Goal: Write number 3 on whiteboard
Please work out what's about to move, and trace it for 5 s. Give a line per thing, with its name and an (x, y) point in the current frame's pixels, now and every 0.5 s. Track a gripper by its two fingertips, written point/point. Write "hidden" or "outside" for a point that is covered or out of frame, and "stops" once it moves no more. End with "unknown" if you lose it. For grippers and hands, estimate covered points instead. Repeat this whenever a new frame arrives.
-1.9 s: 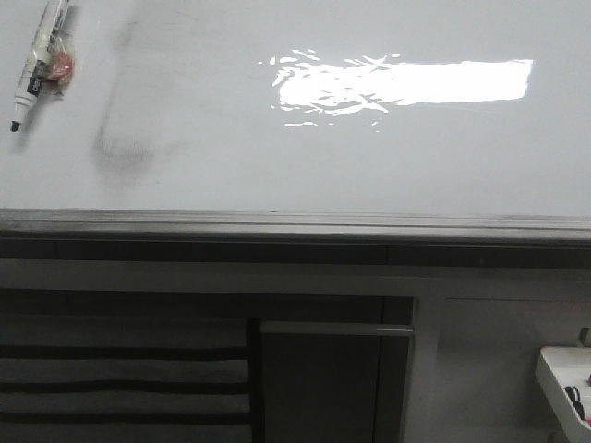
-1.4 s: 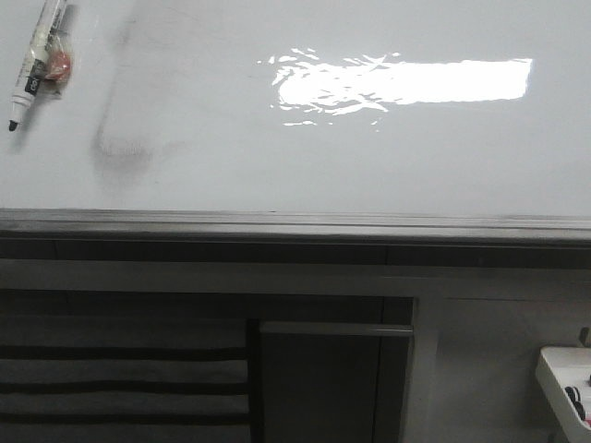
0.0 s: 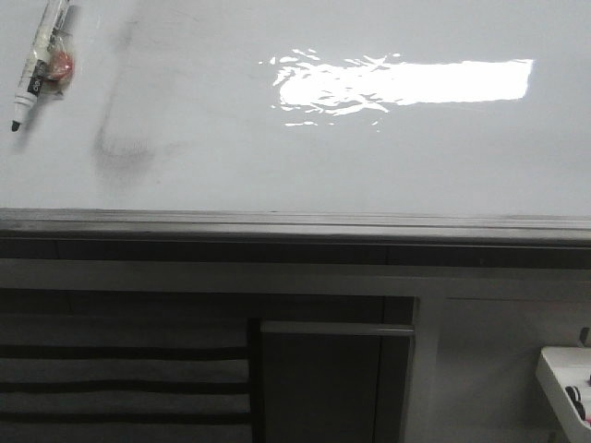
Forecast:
whiteboard marker with taped red magnet: (42, 55) (42, 55) (42, 55) (42, 55) (42, 55) (46, 54) (59, 54) (73, 44) (78, 17) (105, 7) (137, 2)
left gripper: outside outside outside outside (56, 105)/(27, 48) (56, 108)/(42, 53) (59, 107)/(59, 59) (67, 100)/(68, 55) (51, 84)/(56, 41) (74, 73)/(77, 35) (106, 65)/(106, 30)

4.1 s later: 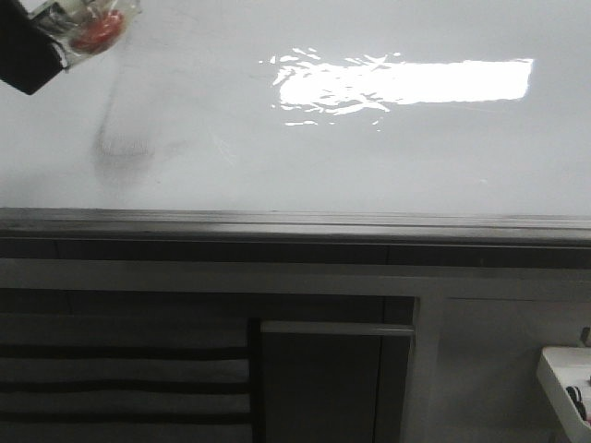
whiteboard marker with taped red magnet: (78, 11) (111, 6) (137, 1) (151, 0) (205, 2) (305, 9) (473, 24) (435, 44) (369, 66) (358, 93) (380, 142)
left gripper: (48, 80)/(54, 39) (80, 72)/(83, 34) (108, 63)/(108, 28) (115, 57)/(113, 22) outside outside outside outside outside outside outside
right gripper: outside outside outside outside outside outside (549, 11)/(573, 16) (461, 27)/(486, 33) (379, 50)/(406, 57) (368, 84)/(395, 90) (393, 134)/(420, 139)

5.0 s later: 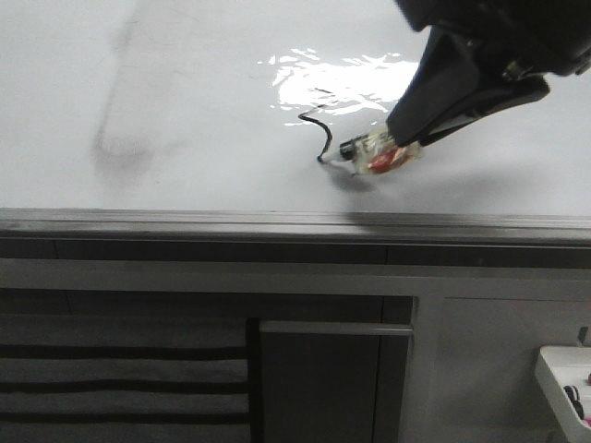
whiteboard marker with taped red magnet: (380, 142) (349, 100) (336, 52) (332, 32) (332, 32) (334, 28) (204, 11) hidden (0, 42) (3, 48) (2, 49)
left gripper: outside outside (212, 100)/(211, 39) (249, 112)/(239, 43) (271, 114)/(260, 51) (272, 104)/(261, 54) (181, 57)/(168, 22) outside outside outside outside
right gripper: (393, 135)/(420, 139) (376, 90)/(395, 85) (379, 44)/(398, 34) (380, 25)/(399, 12) (380, 25)/(399, 12) (377, 28)/(398, 11) outside outside outside outside outside

